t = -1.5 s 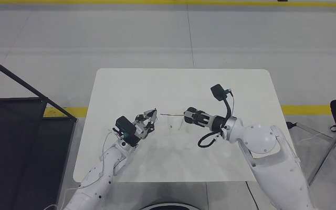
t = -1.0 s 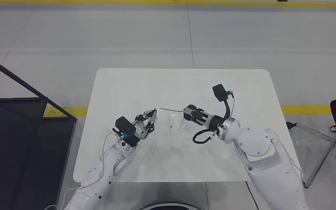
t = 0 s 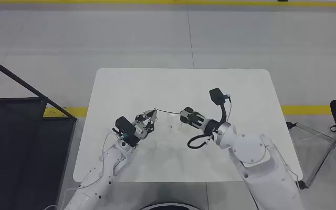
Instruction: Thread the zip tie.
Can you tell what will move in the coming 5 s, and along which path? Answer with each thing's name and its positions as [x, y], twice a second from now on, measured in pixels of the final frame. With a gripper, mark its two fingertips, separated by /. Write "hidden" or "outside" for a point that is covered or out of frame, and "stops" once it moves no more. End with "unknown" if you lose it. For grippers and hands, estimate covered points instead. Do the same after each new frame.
robot's right gripper: [181, 112]/[181, 112] [181, 112]/[181, 112] [180, 111]/[180, 111] [180, 111]/[180, 111] [179, 111]/[179, 111] [178, 109]/[178, 110] [177, 109]/[178, 109] [177, 108]/[177, 108] stops

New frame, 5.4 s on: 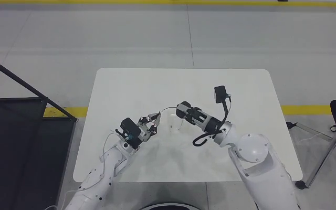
robot's left gripper: [160, 112]/[160, 113] [157, 111]/[157, 111] [155, 110]/[155, 110] [154, 109]/[154, 109] [153, 108]/[153, 108] [153, 108]/[154, 109] [155, 109]/[155, 110] [157, 111]/[157, 111] [159, 112]/[159, 112] stops
robot's right gripper: [178, 105]/[178, 106] [177, 106]/[177, 107] [176, 108]/[176, 108] [174, 109]/[175, 109] [173, 112]/[173, 112] [175, 111]/[175, 111] stops

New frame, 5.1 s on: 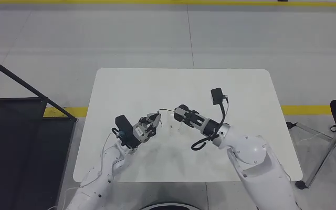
black zip tie: [166, 109] [164, 110] [163, 110] [165, 110] [167, 109] [168, 111] [169, 112] [170, 114] [174, 118] stops
robot's left gripper: [160, 113]/[160, 113] [156, 112]/[156, 112] [158, 113]/[158, 113] [156, 111]/[157, 111] [155, 113]/[155, 113] [156, 114]/[156, 114] [152, 110]/[153, 111] [155, 112]/[155, 112] [158, 115]/[158, 115] stops
robot's right gripper: [175, 109]/[175, 109] [173, 110]/[173, 110] [171, 111]/[172, 111] [175, 110]/[175, 111] [180, 110]/[180, 110] [180, 110]/[180, 110] [181, 113]/[182, 113] [183, 114]/[184, 114] [187, 118]/[187, 118] stops

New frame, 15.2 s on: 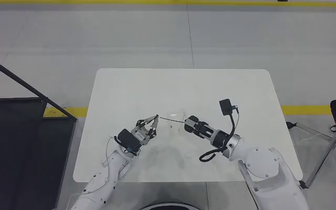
robot's right gripper: [185, 120]/[185, 120] [182, 121]/[182, 121] [182, 119]/[182, 119] [182, 119]/[182, 119] [183, 119]/[183, 119] [183, 119]/[183, 119] [182, 118]/[182, 118] [181, 118]/[181, 118] stops

